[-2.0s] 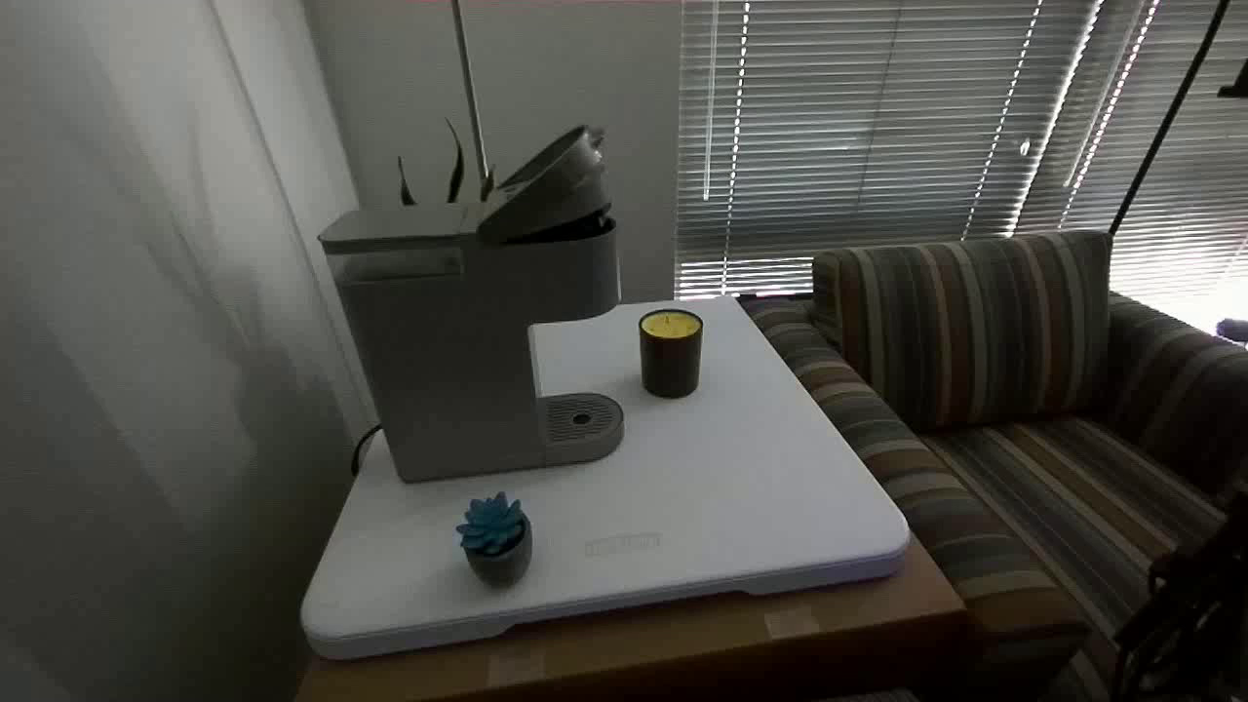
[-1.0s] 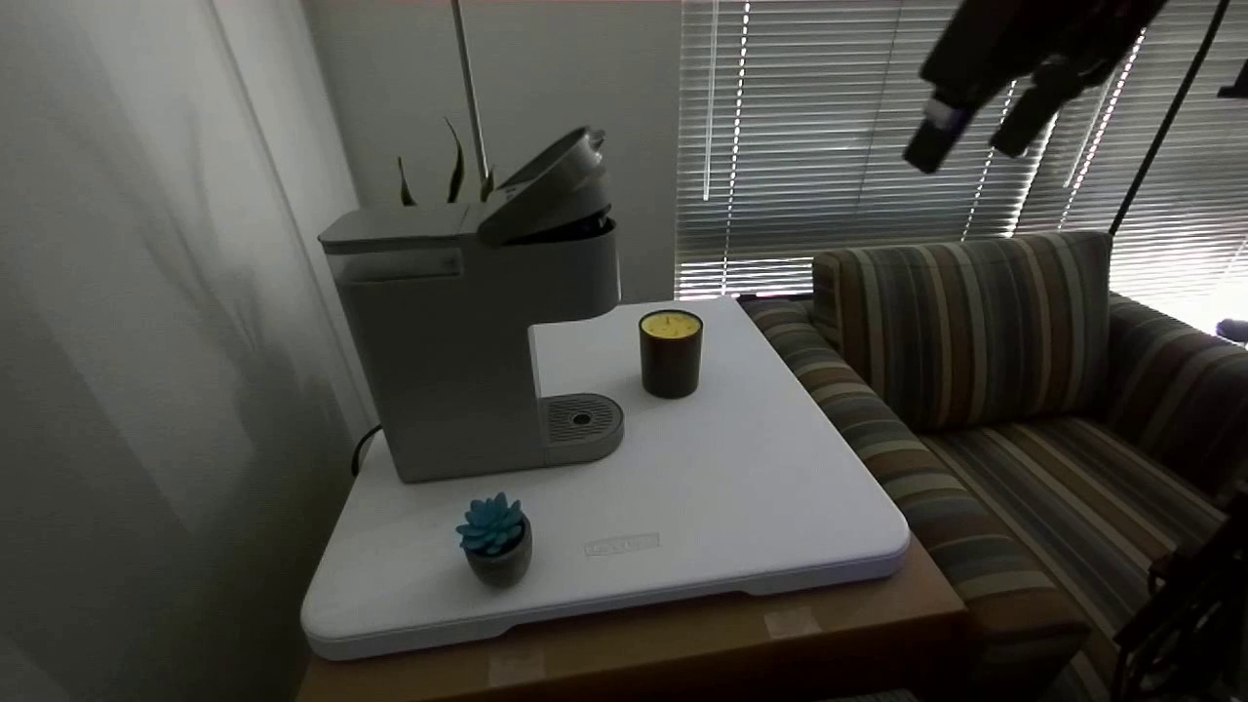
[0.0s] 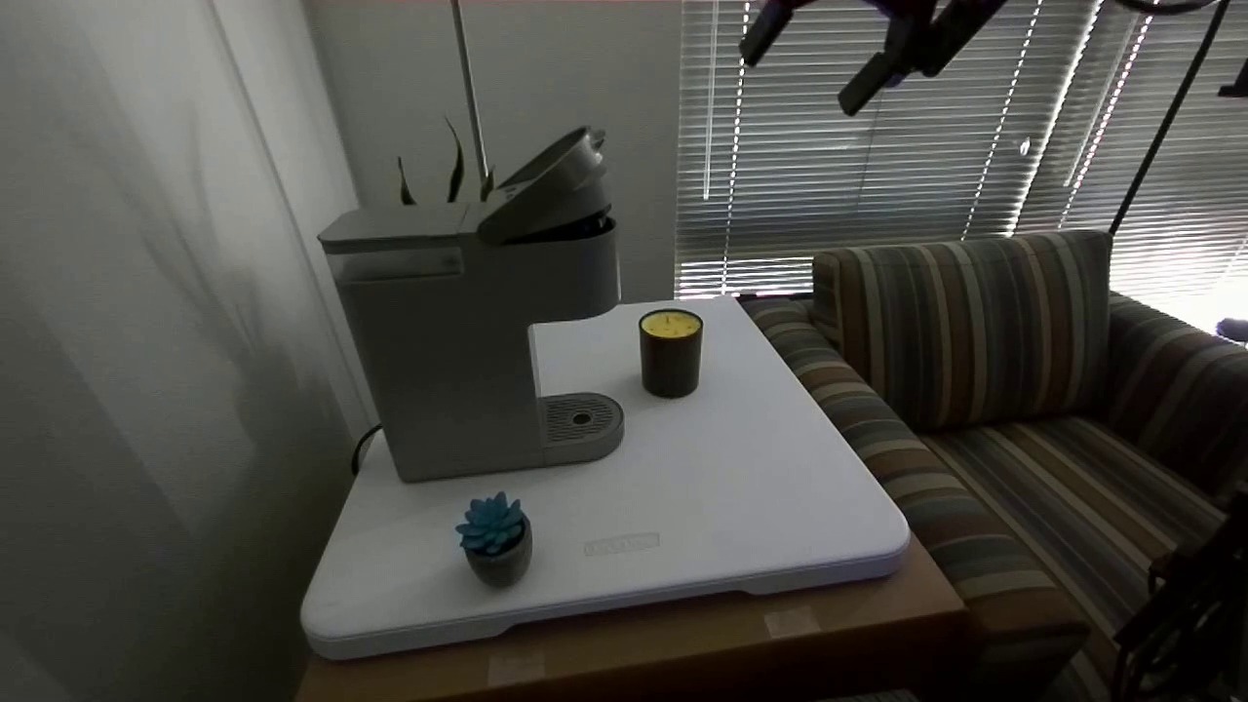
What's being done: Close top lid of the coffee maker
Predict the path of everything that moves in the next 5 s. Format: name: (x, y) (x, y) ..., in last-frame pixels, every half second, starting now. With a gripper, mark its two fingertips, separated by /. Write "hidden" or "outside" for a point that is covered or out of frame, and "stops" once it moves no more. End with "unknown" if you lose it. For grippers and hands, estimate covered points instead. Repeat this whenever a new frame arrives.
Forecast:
black two-finger gripper: (747, 60)/(846, 109) (693, 35)/(786, 108) (673, 0)/(766, 82) (634, 0)/(706, 8) outside outside (601, 0)/(664, 11) (571, 7)/(630, 42) (557, 44)/(614, 99) (559, 81)/(600, 133) (587, 113)/(594, 123)

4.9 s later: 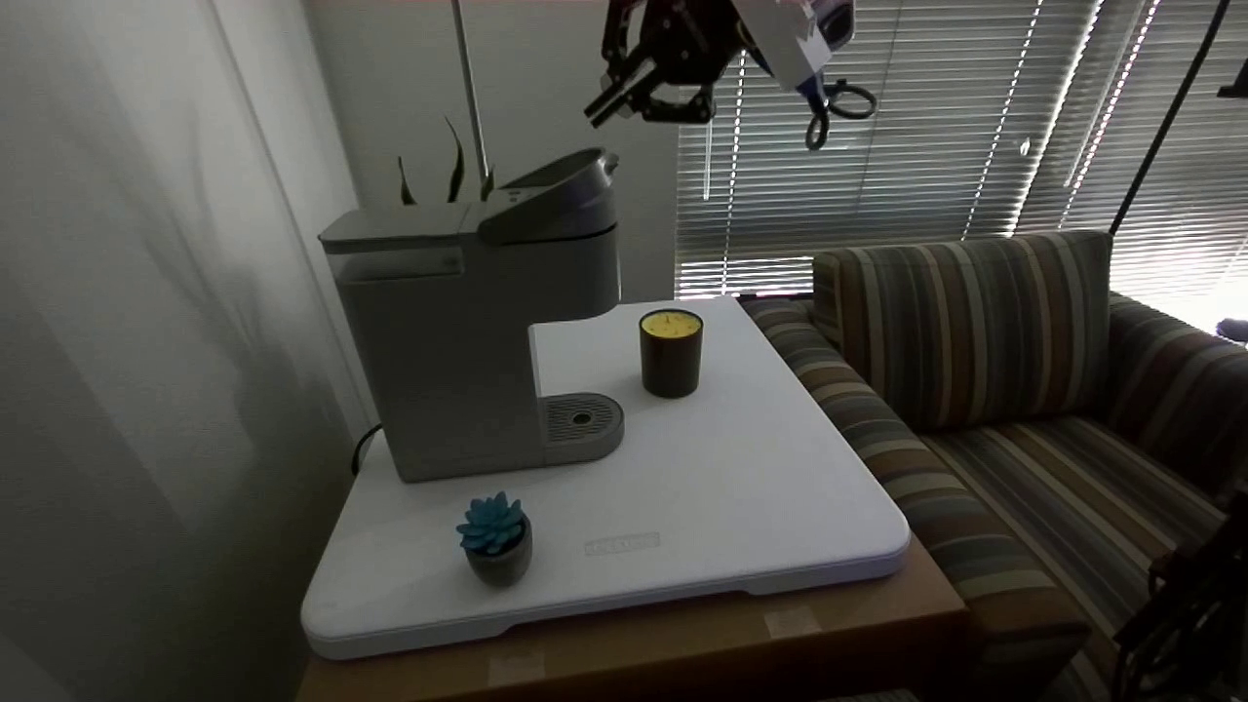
black two-finger gripper: (587, 113)/(595, 123) (585, 116)/(591, 124) (584, 125)/(590, 133) (587, 145)/(592, 153) (590, 165)/(594, 173) (612, 195)/(616, 204) (620, 231)/(625, 241) (608, 214)/(614, 224) (596, 118)/(602, 129) (594, 123)/(598, 134) (592, 128)/(595, 140)

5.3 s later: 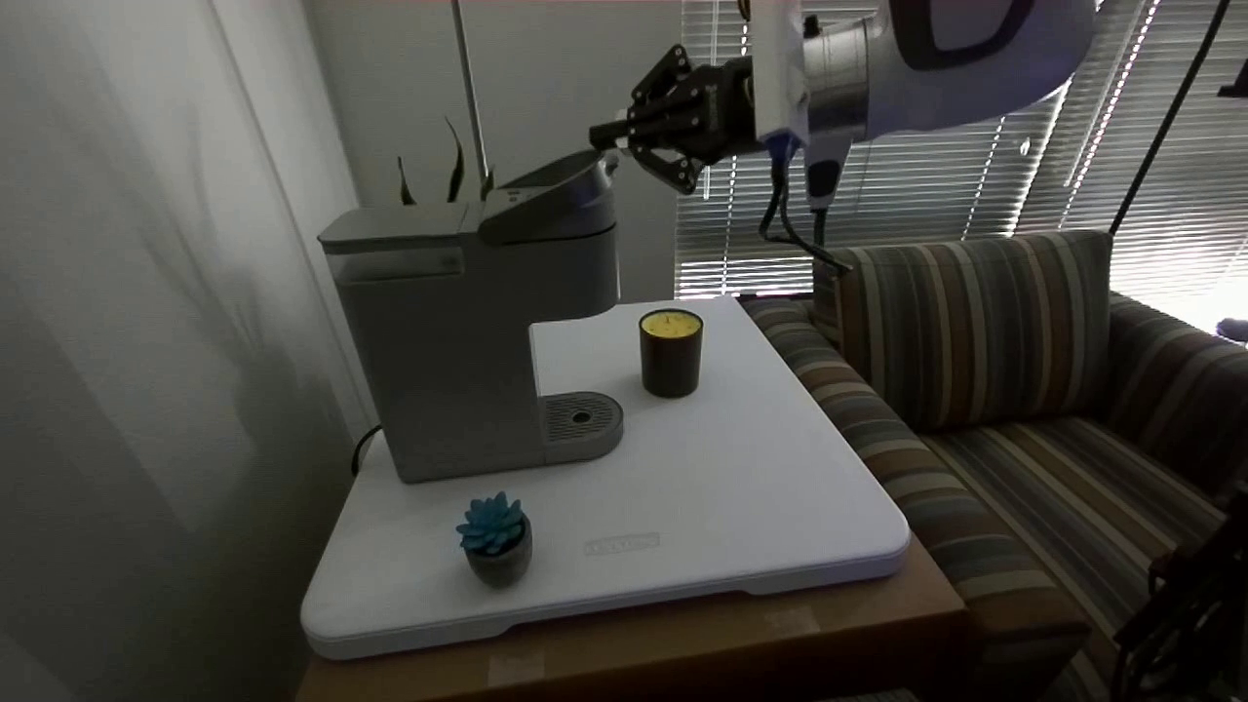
black two-finger gripper: (591, 131)/(593, 142) (594, 135)/(596, 146) (598, 140)/(598, 150) (602, 153)/(602, 164) (607, 179)/(607, 190) (611, 187)/(611, 198) (625, 176)/(627, 188) (649, 156)/(654, 167) (675, 129)/(686, 141) (704, 91)/(724, 109) (733, 53)/(762, 77)

